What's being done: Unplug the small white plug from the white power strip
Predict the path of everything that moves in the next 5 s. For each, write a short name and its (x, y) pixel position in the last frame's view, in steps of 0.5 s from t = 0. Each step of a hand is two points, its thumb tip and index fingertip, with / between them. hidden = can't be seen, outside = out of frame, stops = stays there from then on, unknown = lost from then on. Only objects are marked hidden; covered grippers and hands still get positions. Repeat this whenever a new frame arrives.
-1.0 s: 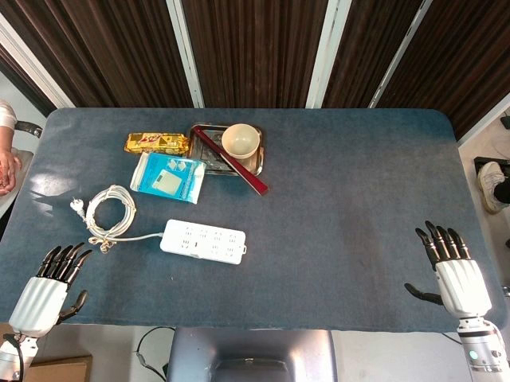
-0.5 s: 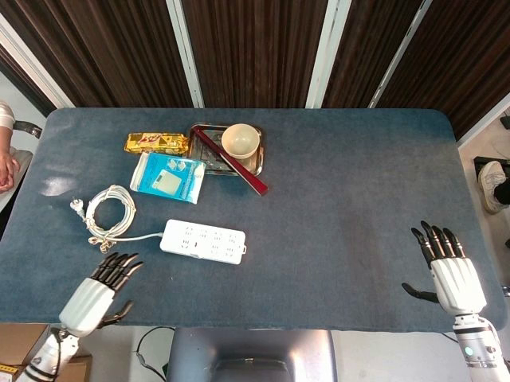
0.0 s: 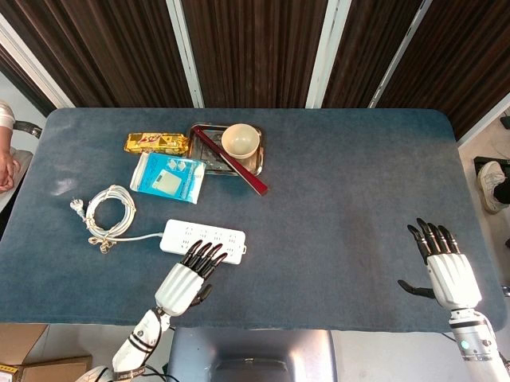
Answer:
white power strip with cord: (203, 242) (203, 242) (203, 241) (203, 241) (202, 240) (210, 243) (222, 252) stops
left robot hand: (210, 286)/(226, 255) (206, 268)/(222, 235) (202, 261)/(218, 230) (200, 258)/(214, 234) (200, 258)/(210, 240) (210, 260)/(216, 244) (221, 268)/(229, 253) (222, 270)/(231, 255) (223, 271)/(232, 256) (224, 268)/(232, 254) (215, 268)/(220, 252)
right robot hand: (399, 281)/(409, 226) (401, 282)/(410, 227) (401, 283)/(411, 227) (400, 285)/(409, 229) (385, 288)/(386, 233) (321, 288)/(301, 248) (276, 277)/(253, 256) (268, 280)/(243, 260) (268, 280)/(241, 259) (268, 279)/(241, 259) (271, 275)/(245, 253)

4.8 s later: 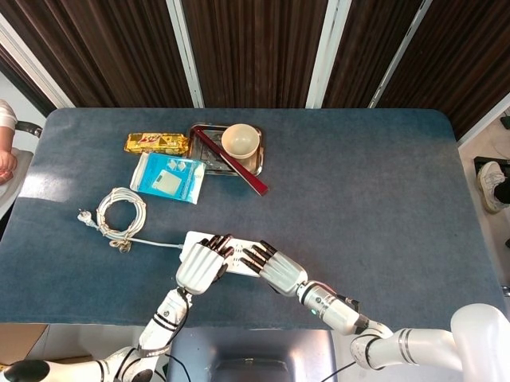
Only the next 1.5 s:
small white plug: hidden (182, 264) (163, 258) (159, 257)
left robot hand: (226, 265)/(232, 250) (197, 273)/(203, 256) (168, 272)/(178, 242) (108, 285)/(116, 248)
right robot hand: (268, 279)/(241, 259) (277, 268)/(251, 244) (296, 262)/(270, 235) (363, 272)/(350, 230)

